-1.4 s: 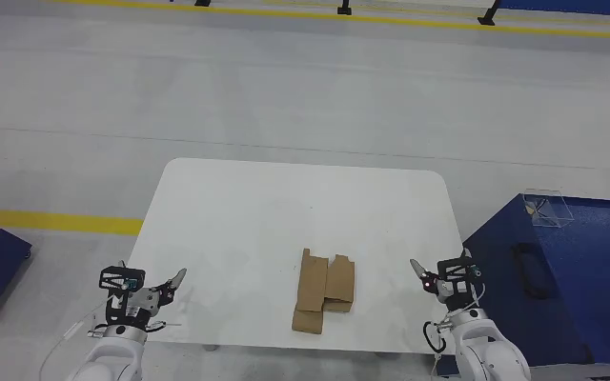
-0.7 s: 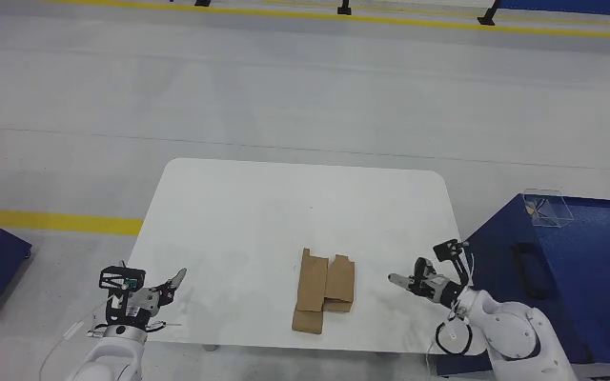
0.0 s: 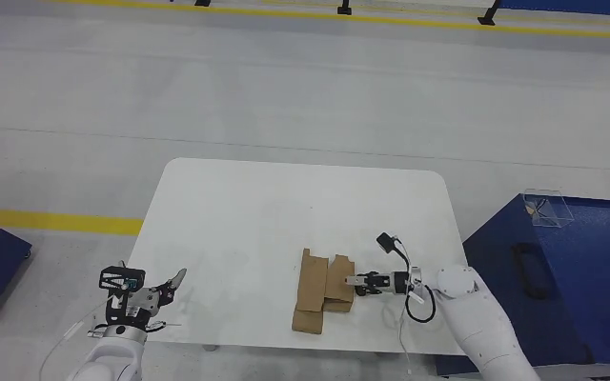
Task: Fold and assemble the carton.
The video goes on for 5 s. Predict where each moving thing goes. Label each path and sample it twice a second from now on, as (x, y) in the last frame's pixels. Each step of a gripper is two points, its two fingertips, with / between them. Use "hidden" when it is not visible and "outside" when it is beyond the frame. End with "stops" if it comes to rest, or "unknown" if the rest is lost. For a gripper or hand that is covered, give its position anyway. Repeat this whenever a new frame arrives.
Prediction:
brown cardboard carton: (322, 289) (317, 267) (312, 246) (308, 231) (308, 231) (337, 232) (327, 203) (305, 165) (324, 136) (343, 177) (332, 203)
robot's right gripper: (346, 280)/(356, 286) (329, 283)/(331, 284) (331, 227)/(330, 227) (333, 230)/(333, 230) (333, 230)/(333, 229) (346, 220)/(345, 220) (365, 182)/(365, 183) (318, 182)/(318, 183) (338, 156)/(338, 157) (374, 174)/(373, 175) (369, 208)/(369, 208)

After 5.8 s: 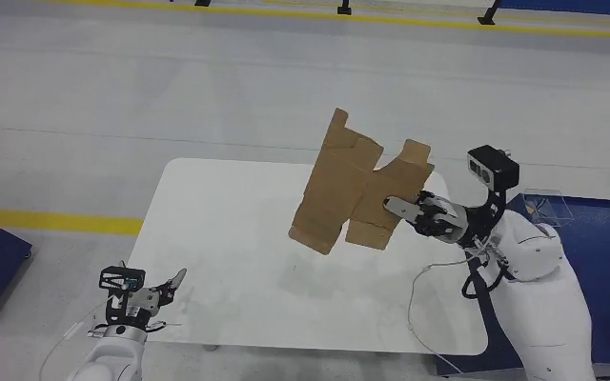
brown cardboard carton: (357, 188) (378, 172) (331, 211) (336, 224) (348, 229) (303, 260) (339, 242) (471, 190) (422, 199) (374, 207) (342, 235)
robot's right gripper: (383, 200)/(383, 200) (402, 207)/(403, 206) (353, 225)/(353, 225) (368, 221)/(369, 220) (381, 241)/(381, 240) (327, 280)/(326, 279) (363, 265)/(362, 264) (433, 198)/(432, 199) (328, 228)/(328, 228) (380, 206)/(379, 207) (366, 251)/(365, 251)

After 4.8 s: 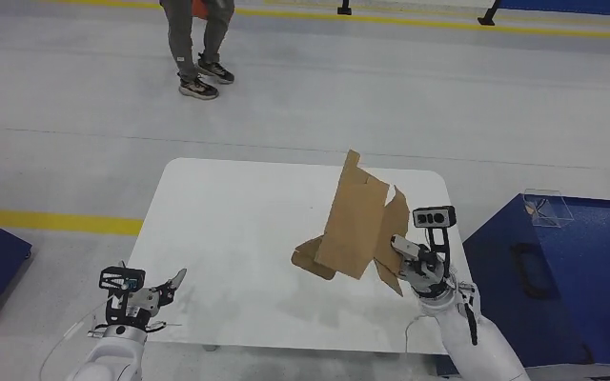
brown cardboard carton: (358, 224) (335, 239) (327, 247) (305, 271) (282, 295) (263, 297) (250, 267) (243, 240) (259, 234) (270, 242) (284, 261)
robot's left gripper: (124, 264)/(186, 271) (124, 264)/(186, 271) (124, 264)/(186, 271) (171, 274)/(204, 265) (226, 292)/(229, 290) (250, 317)/(253, 318) (249, 330)/(250, 330) (245, 253)/(244, 253) (267, 253)/(267, 253) (244, 243)/(248, 254) (172, 224)/(151, 230)
robot's right gripper: (390, 239)/(389, 239) (359, 250)/(359, 250) (359, 251)/(358, 251) (334, 271)/(334, 271) (294, 305)/(294, 305) (289, 311)/(288, 311) (300, 306)/(282, 314) (335, 295)/(305, 270) (308, 275)/(292, 265) (302, 261)/(301, 261) (303, 271)/(303, 271)

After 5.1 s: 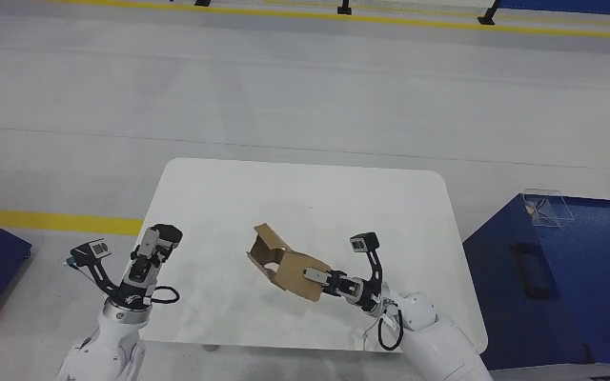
brown cardboard carton: (287, 265) (285, 268) (275, 293) (293, 302) (306, 290) (309, 288) (303, 294) (303, 298) (302, 302) (296, 310) (294, 306)
robot's left gripper: (172, 224)/(152, 230) (172, 224)/(152, 230) (201, 209)/(187, 234) (266, 251)/(246, 264) (282, 268)/(257, 275) (279, 260)/(249, 274) (253, 275)/(267, 291) (255, 283)/(278, 296) (255, 283)/(278, 296) (257, 281)/(279, 295) (263, 291)/(284, 301)
robot's right gripper: (303, 271)/(303, 271) (303, 271)/(303, 271) (294, 296)/(294, 296) (312, 304)/(312, 304) (332, 288)/(332, 288) (330, 287)/(330, 287) (327, 290)/(327, 290) (317, 301)/(317, 301) (317, 300)/(317, 300) (308, 318)/(308, 318) (306, 318)/(306, 317)

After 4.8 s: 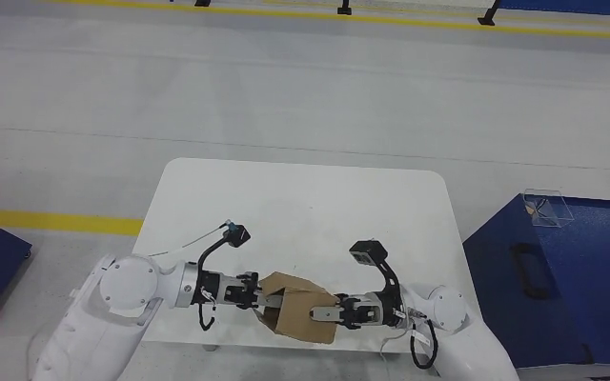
brown cardboard carton: (295, 309) (292, 303) (290, 311) (275, 306) (267, 295) (271, 275) (274, 255) (277, 243) (278, 243) (281, 243) (289, 246)
robot's left gripper: (260, 287)/(283, 301) (264, 289)/(282, 297) (273, 295)/(284, 301) (270, 279)/(270, 279) (268, 266)/(268, 266) (276, 254)/(276, 253) (280, 258)/(280, 257) (290, 261)/(290, 260) (288, 256)/(287, 256) (294, 259)/(294, 258) (296, 255)/(296, 254)
robot's right gripper: (309, 314)/(309, 314) (310, 314)/(310, 313) (306, 318)/(306, 317) (352, 288)/(321, 276) (371, 274)/(334, 254) (367, 266)/(335, 252) (375, 256)/(343, 240) (334, 253)/(340, 234) (308, 270)/(326, 246) (316, 259)/(336, 233) (320, 264)/(339, 235)

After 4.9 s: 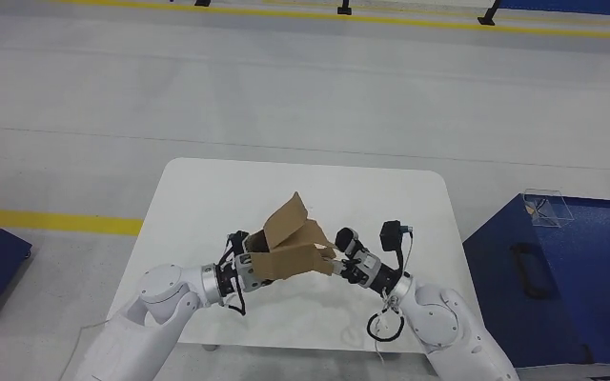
brown cardboard carton: (289, 246) (291, 246) (300, 267) (300, 264) (299, 258) (300, 261) (301, 264) (302, 262) (300, 257) (297, 251) (304, 255)
robot's left gripper: (297, 257)/(297, 256) (300, 259)/(300, 258) (308, 277)/(308, 276) (304, 271)/(304, 270) (306, 270)/(306, 269) (306, 269)/(306, 269) (309, 276)/(309, 276) (305, 266)/(305, 266) (302, 254)/(302, 254) (306, 257)/(306, 256) (308, 256)/(308, 256)
robot's right gripper: (319, 262)/(339, 234) (321, 260)/(341, 234) (323, 250)/(346, 230) (338, 241)/(355, 219) (332, 255)/(351, 225) (337, 246)/(355, 220) (316, 262)/(338, 233) (329, 252)/(350, 225) (330, 254)/(355, 226) (318, 253)/(348, 222) (332, 218)/(377, 190)

